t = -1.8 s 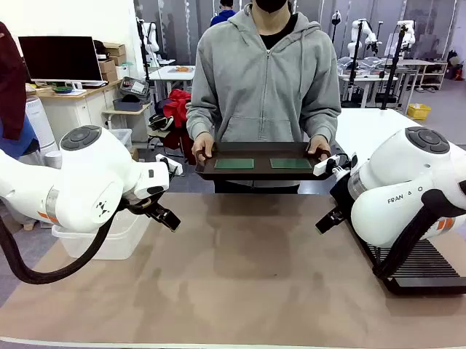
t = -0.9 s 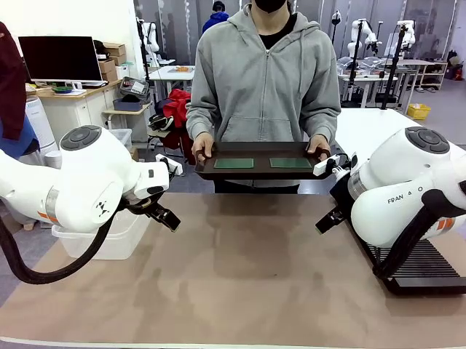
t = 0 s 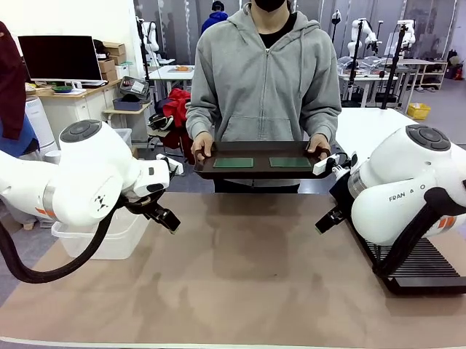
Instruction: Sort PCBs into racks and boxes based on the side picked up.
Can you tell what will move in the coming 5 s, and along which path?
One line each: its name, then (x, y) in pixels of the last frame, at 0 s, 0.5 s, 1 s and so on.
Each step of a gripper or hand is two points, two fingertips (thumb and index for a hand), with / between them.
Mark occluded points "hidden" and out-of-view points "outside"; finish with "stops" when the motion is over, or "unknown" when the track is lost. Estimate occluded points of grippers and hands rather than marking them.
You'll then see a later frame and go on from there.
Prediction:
robot's left gripper: (175, 232)/(152, 217) (166, 216)/(146, 203) (153, 167)/(137, 159) (141, 138)/(125, 131) (141, 138)/(125, 130) (117, 127)/(104, 119) (97, 120)/(84, 109) (84, 110)/(70, 98) (85, 109)/(71, 98) (84, 107)/(70, 96) (80, 99)/(65, 87)
robot's right gripper: (341, 216)/(319, 231) (339, 207)/(321, 219) (369, 168)/(354, 174) (392, 130)/(380, 137) (394, 130)/(381, 138) (432, 113)/(429, 123) outside outside stops

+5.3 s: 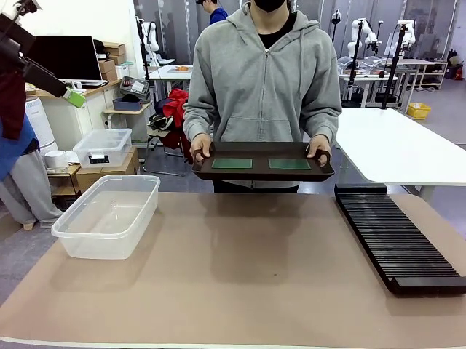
dark brown tray: (262, 161) (264, 158) (261, 154) (252, 152) (235, 149) (232, 150) (244, 151) (245, 152) (247, 153) stops
green circuit board: (289, 164) (291, 159) (288, 139) (293, 83) (326, 96) (322, 105) (336, 108) (337, 109) (338, 110) (339, 111) (339, 115)
green circuit board: (232, 163) (234, 161) (232, 157) (223, 154) (206, 151) (203, 152) (214, 154) (216, 155) (218, 155) stops
hand on the left: (207, 156)/(200, 160) (210, 154)/(203, 159) (207, 151)/(199, 155) (198, 148)/(189, 152) (184, 146)/(173, 150) (180, 147)/(170, 151) (191, 148)/(181, 152) (192, 149)/(183, 152) (194, 149)/(185, 153) stops
hand on the right: (309, 156)/(322, 163) (291, 149)/(298, 160) (291, 141)/(298, 142) (300, 85)/(299, 90) (323, 91)/(311, 96) (319, 100)/(305, 102) (329, 103)/(314, 105) (330, 104)/(316, 107) (332, 105)/(317, 109) (333, 107)/(319, 110) (334, 109)/(320, 113)

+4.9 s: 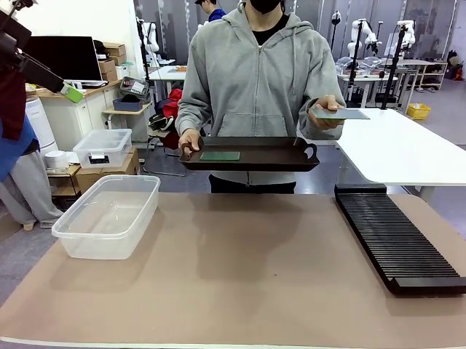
dark brown tray: (249, 155) (250, 156) (250, 157) (250, 158) (250, 159) (250, 160) (250, 161) (249, 161) (248, 162) stops
green circuit board: (339, 114) (340, 116) (341, 117) (340, 118) (340, 120) (341, 121) (340, 123) (341, 124) (340, 124) (338, 124) (336, 123)
green circuit board: (220, 156) (221, 157) (221, 158) (221, 159) (221, 159) (221, 160) (221, 161) (220, 162) (219, 162) stops
hand on the right: (333, 109)/(320, 113) (334, 111)/(321, 114) (335, 112)/(321, 115) (334, 113)/(320, 117) (334, 114)/(321, 119) (334, 115)/(321, 120) (334, 117)/(321, 121) (334, 118)/(321, 122) (334, 118)/(321, 122) (332, 118)/(319, 122) (330, 117)/(317, 122)
robot's right gripper: outside (456, 96)/(454, 84) (447, 104)/(448, 77) (450, 108)/(450, 82) (421, 107)/(425, 73) (388, 108)/(394, 71) (380, 123)/(386, 86) (375, 131)/(381, 95) (360, 133)/(366, 99) (348, 132)/(354, 98) (348, 131)/(355, 98)

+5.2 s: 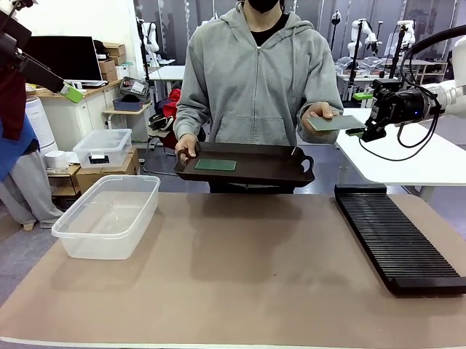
dark brown tray: (245, 165) (244, 166) (244, 167) (243, 167) (244, 167) (245, 167) (244, 167) (235, 167) (224, 167) (230, 163) (240, 163)
green circuit board: (336, 123) (336, 123) (341, 120) (343, 119) (345, 119) (345, 119) (345, 119) (345, 119) (346, 119) (346, 119) (368, 117)
green circuit board: (216, 165) (215, 166) (215, 167) (214, 167) (215, 167) (216, 167) (216, 166) (207, 166) (197, 167) (203, 162) (212, 163)
hand on the left: (193, 156)/(183, 159) (192, 156)/(182, 159) (192, 156)/(183, 159) (192, 157)/(182, 160) (193, 157)/(183, 160) (194, 156)/(184, 160) (194, 156)/(184, 159) (186, 156)/(176, 159) (177, 156)/(167, 159) (183, 153)/(173, 156) (190, 153)/(182, 156)
hand on the right: (329, 117)/(316, 121) (329, 117)/(316, 121) (333, 114)/(321, 120) (335, 113)/(322, 118) (337, 112)/(323, 118) (337, 112)/(323, 118) (337, 112)/(323, 118) (339, 111)/(325, 118) (342, 109)/(326, 119) (321, 132)/(317, 154) (312, 146)/(314, 160)
robot's right gripper: (348, 130)/(353, 101) (346, 118)/(347, 114) (346, 119)/(347, 113) (350, 117)/(350, 116) (352, 117)/(352, 116) (352, 117)/(352, 116) (352, 117)/(352, 116) (352, 117)/(352, 116) (352, 117)/(352, 116) (352, 117)/(352, 116) (364, 113)/(364, 112)

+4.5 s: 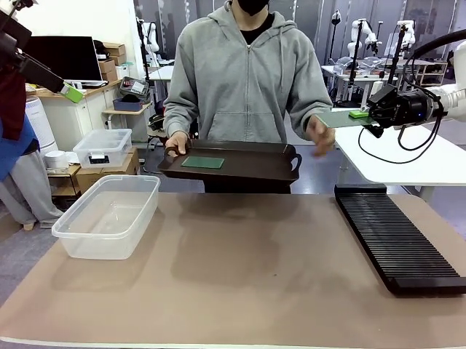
dark brown tray: (230, 163) (240, 163) (250, 163) stops
green circuit board: (346, 119) (368, 117) (390, 115) (402, 129) (412, 140) (409, 156) (406, 165) (402, 169) (399, 169) (398, 171) (393, 176)
green circuit board: (203, 162) (212, 163) (221, 163) stops
hand on the left: (183, 153)/(173, 156) (190, 153)/(182, 156) (198, 153)/(190, 157) stops
hand on the right: (321, 132)/(317, 154) (312, 146)/(314, 160) (302, 160)/(310, 166) stops
robot's right gripper: (352, 117)/(352, 116) (364, 113)/(364, 112) (398, 110)/(398, 110) (425, 138)/(426, 138) (420, 134)/(421, 133) (415, 145)/(415, 145) (417, 163)/(418, 163) (407, 166)/(408, 166) (407, 165)/(407, 166) (407, 166)/(407, 166) (400, 172)/(401, 172)

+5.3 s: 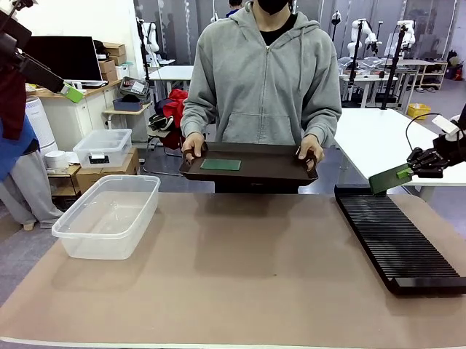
green circuit board: (390, 179) (384, 186) (377, 193) (374, 198) (374, 200) (374, 202) (376, 203) (378, 206) stops
robot's right gripper: (397, 175)/(398, 175) (387, 183)/(387, 184) (383, 189)/(384, 189) (380, 195)/(381, 195) (380, 197)/(380, 198) (381, 200)/(382, 200) (381, 201)/(383, 203) (379, 200)/(391, 213) (382, 192)/(395, 206) (384, 186)/(398, 202) (384, 187)/(398, 203)

